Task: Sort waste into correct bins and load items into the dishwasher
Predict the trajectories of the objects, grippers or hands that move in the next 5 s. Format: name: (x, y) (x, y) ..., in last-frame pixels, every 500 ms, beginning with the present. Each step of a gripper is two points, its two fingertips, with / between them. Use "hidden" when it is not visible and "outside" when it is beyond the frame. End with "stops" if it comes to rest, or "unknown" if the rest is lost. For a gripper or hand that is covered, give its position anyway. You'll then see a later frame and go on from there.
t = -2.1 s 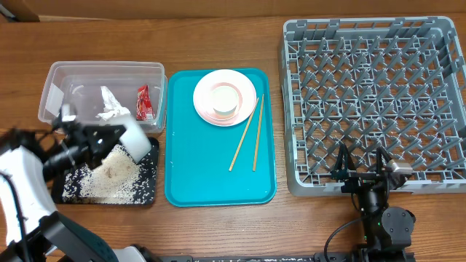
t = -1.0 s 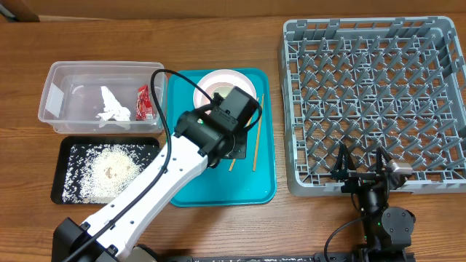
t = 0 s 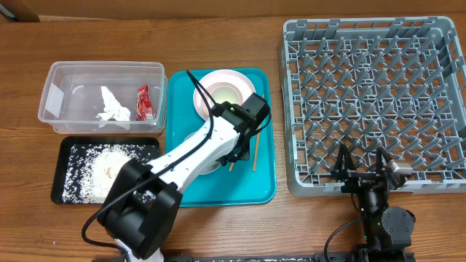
robot's left gripper: (223, 155)/(224, 155) (220, 156)/(227, 156) (230, 153)/(233, 153) (221, 125)/(230, 123) (219, 115)/(236, 109) (209, 110)/(226, 102) (181, 98)/(194, 87) (172, 78)/(176, 71) (139, 77)/(139, 57) (132, 84)/(140, 64) (122, 91)/(137, 71)
robot's right gripper: (343, 146)/(378, 148) (343, 146)/(378, 148) (343, 146)/(378, 148) (344, 145)/(379, 147) (327, 152)/(357, 148) (331, 142)/(363, 138) (304, 118)/(328, 116) (257, 139)/(259, 139) (227, 151)/(235, 146) (221, 144)/(234, 137) (207, 108)/(223, 98)

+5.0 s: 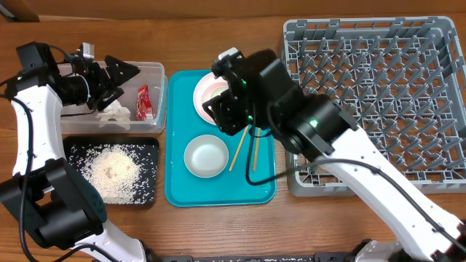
robot's left gripper: (122, 91)/(137, 71) (85, 110)/(113, 91) (81, 112)/(110, 92) stops
robot's right gripper: (207, 108)/(223, 98) (209, 107)/(222, 100) (204, 101)/(216, 95) (203, 105)/(215, 99) (205, 108)/(217, 102) (207, 108)/(218, 103) (211, 106)/(218, 103) (212, 108)/(221, 104) (214, 105)/(217, 104) (213, 100)/(214, 100) (229, 71)/(229, 71)

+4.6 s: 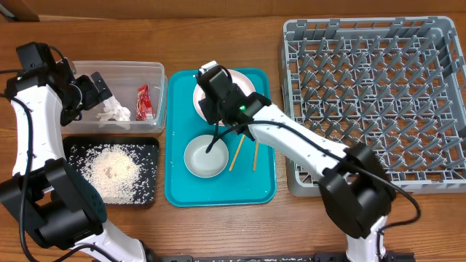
white cup: hidden hidden hidden (299, 28) (293, 42) (288, 52) (286, 53) (286, 50) (288, 44) (289, 37) (289, 36)
robot's right gripper: (214, 97)/(214, 97) (240, 64)/(240, 64) (309, 20)/(309, 20) (308, 28)/(308, 28) (302, 39)/(302, 39) (298, 47)/(298, 47) (297, 49)/(297, 49) (298, 50)/(299, 50) (302, 49)/(302, 49) (301, 47)/(301, 47) (293, 48)/(294, 48)

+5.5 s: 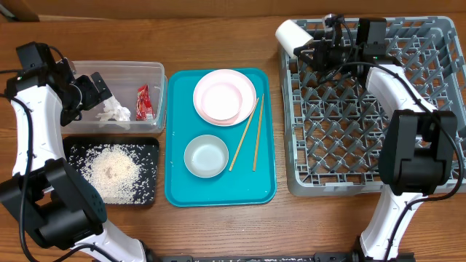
white cup: (293, 38) (301, 41) (305, 50) hidden hidden hidden (303, 57) (303, 57) (301, 58) (297, 60) (294, 61)
robot's right gripper: (295, 53)/(295, 53) (298, 60)/(301, 60) (302, 62)/(318, 68) (305, 73)/(333, 78) (273, 93)/(302, 89) (292, 90)/(298, 89) (287, 98)/(296, 98) (288, 106)/(291, 106) (287, 108)/(291, 108) (284, 108)/(288, 109) (274, 111)/(285, 112)

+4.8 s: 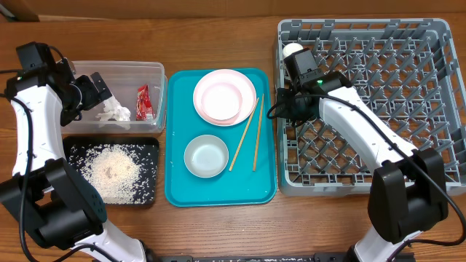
robot's right gripper: (280, 110)/(284, 111) (273, 111)/(286, 112) (242, 102)/(273, 105) (235, 118)/(236, 118) (246, 122)/(246, 122) (253, 127)/(259, 128) (254, 128)/(265, 130) (255, 132)/(266, 133) (256, 136)/(266, 138) (256, 138)/(264, 139) (257, 137)/(258, 137)

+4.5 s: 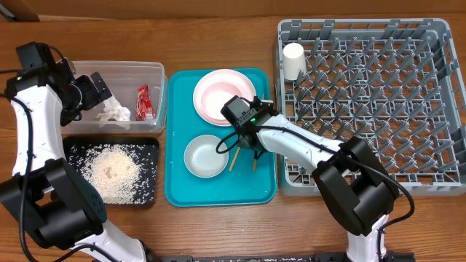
wooden chopstick: (258, 132) (258, 126) (258, 120) (258, 114) (306, 92) (318, 90) (320, 94) (319, 100) (316, 107) (314, 112) (315, 112)
robot's right gripper: (256, 138)/(264, 139) (257, 137)/(258, 137) (260, 138)/(260, 138) (260, 121)/(260, 121) (309, 98)/(309, 98) (328, 96)/(329, 96) (324, 96)/(324, 96) (320, 102)/(320, 102) (316, 105)/(320, 105) (295, 111)/(301, 111) (273, 113)/(283, 114)

